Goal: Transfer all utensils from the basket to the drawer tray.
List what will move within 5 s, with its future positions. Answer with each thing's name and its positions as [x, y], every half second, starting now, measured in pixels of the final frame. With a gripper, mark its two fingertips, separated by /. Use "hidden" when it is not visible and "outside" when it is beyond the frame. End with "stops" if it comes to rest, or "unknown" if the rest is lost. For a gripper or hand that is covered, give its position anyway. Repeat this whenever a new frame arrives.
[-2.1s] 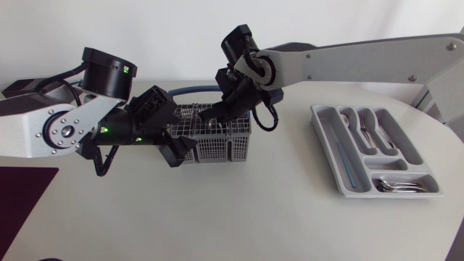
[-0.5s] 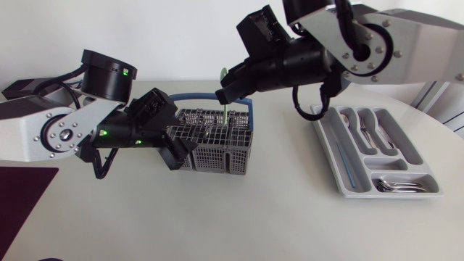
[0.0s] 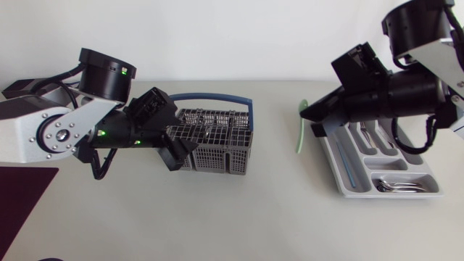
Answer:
light green plastic spoon: [302, 125] [394, 157] [406, 175] hidden hidden hidden hidden [399, 191] stops
robot's left gripper: [181, 121]/[199, 147] [182, 124]/[200, 151] [183, 125]/[201, 152] [187, 125]/[205, 152] [185, 110]/[206, 133] [191, 105]/[213, 127] [195, 106]/[216, 129] [192, 110]/[212, 133] [191, 112]/[211, 134] [190, 105]/[211, 127] [201, 94]/[201, 94]
robot's right gripper: [301, 117]/[301, 117] [390, 153]/[390, 153] [404, 176]/[405, 176] [400, 186]/[413, 168] [367, 172]/[384, 156] [341, 166]/[357, 152] [333, 168]/[349, 154] [333, 168]/[349, 154] [332, 167]/[348, 154] stops

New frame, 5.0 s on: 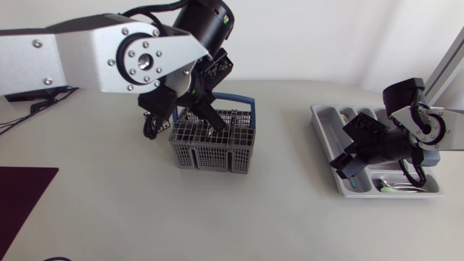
small metal spoon: hidden hidden [231, 119] [243, 127] [254, 135] [260, 140] [286, 148] [352, 161] [395, 176] [402, 183] [402, 184]
robot's left gripper: [201, 94]/[201, 94] [199, 72]/[199, 72] [234, 106]/[234, 106] [248, 119]/[248, 119] [251, 120]/[251, 120] [248, 121]/[249, 121] [232, 77]/[232, 77] [198, 103]/[217, 113] [200, 109]/[219, 122] [199, 111]/[217, 125] [205, 118]/[221, 134]
robot's right gripper: [329, 167]/[345, 153] [326, 163]/[342, 149] [294, 149]/[309, 129] [256, 145]/[270, 124] [251, 139]/[257, 131] [254, 137]/[254, 136] [268, 149]/[268, 149] [343, 166]/[343, 166] [393, 180]/[393, 180] [395, 186]/[393, 179] [390, 178]/[388, 165]

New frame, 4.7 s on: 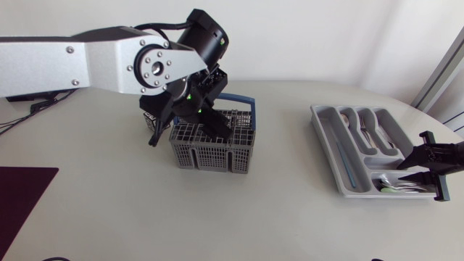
small metal spoon: hidden hidden hidden hidden hidden hidden [236, 125] [243, 129] [245, 129] [256, 135] [289, 149]
robot's left gripper: [200, 111]/[217, 126] [204, 123]/[219, 138] [204, 127]/[210, 133] [207, 126]/[208, 127] [204, 109]/[205, 110] [199, 96]/[200, 97] [218, 99]/[219, 100] [231, 109]/[232, 110] [233, 108]/[234, 108] [232, 103]/[233, 104] [201, 65]/[230, 72]
robot's right gripper: [397, 182]/[395, 172] [384, 177]/[383, 163] [379, 177]/[378, 163] [376, 174]/[376, 160] [355, 155]/[357, 137] [288, 152]/[291, 133] [259, 134]/[267, 118] [239, 132]/[248, 118] [236, 125]/[238, 122] [236, 129]/[236, 129] [281, 151]/[281, 150]

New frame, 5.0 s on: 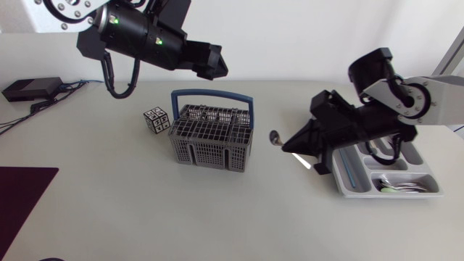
gray cutlery basket with blue handle: [212, 133] [212, 133] [212, 133] [212, 133] [212, 133] [217, 133] stops
small metal spoon: [289, 149] [383, 168] [395, 179] [402, 186] stops
robot's left gripper: [201, 65]/[230, 72] [159, 77]/[188, 88] [141, 94]/[170, 107] [128, 100]/[156, 113] [137, 122]/[161, 135] [153, 124]/[175, 138] [158, 122]/[180, 139] [155, 124]/[178, 140] [155, 124]/[177, 140] [150, 120]/[173, 135] [110, 98]/[141, 111]
robot's right gripper: [281, 151]/[281, 150] [373, 170]/[373, 170] [396, 178]/[396, 177] [398, 173]/[397, 156] [301, 158]/[305, 139] [262, 151]/[269, 137] [260, 146]/[268, 133] [258, 145]/[265, 132] [257, 146]/[266, 133] [262, 153]/[274, 135] [303, 127]/[324, 107]

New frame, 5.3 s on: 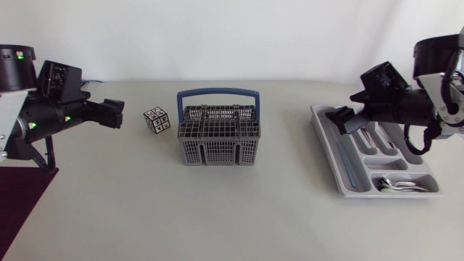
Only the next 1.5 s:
robot's left gripper: [90, 92]/[126, 103] [63, 92]/[106, 97] [59, 116]/[102, 121] [57, 141]/[99, 145]
robot's right gripper: [324, 116]/[351, 100] [348, 122]/[381, 106] [358, 133]/[397, 115] [374, 139]/[420, 130]

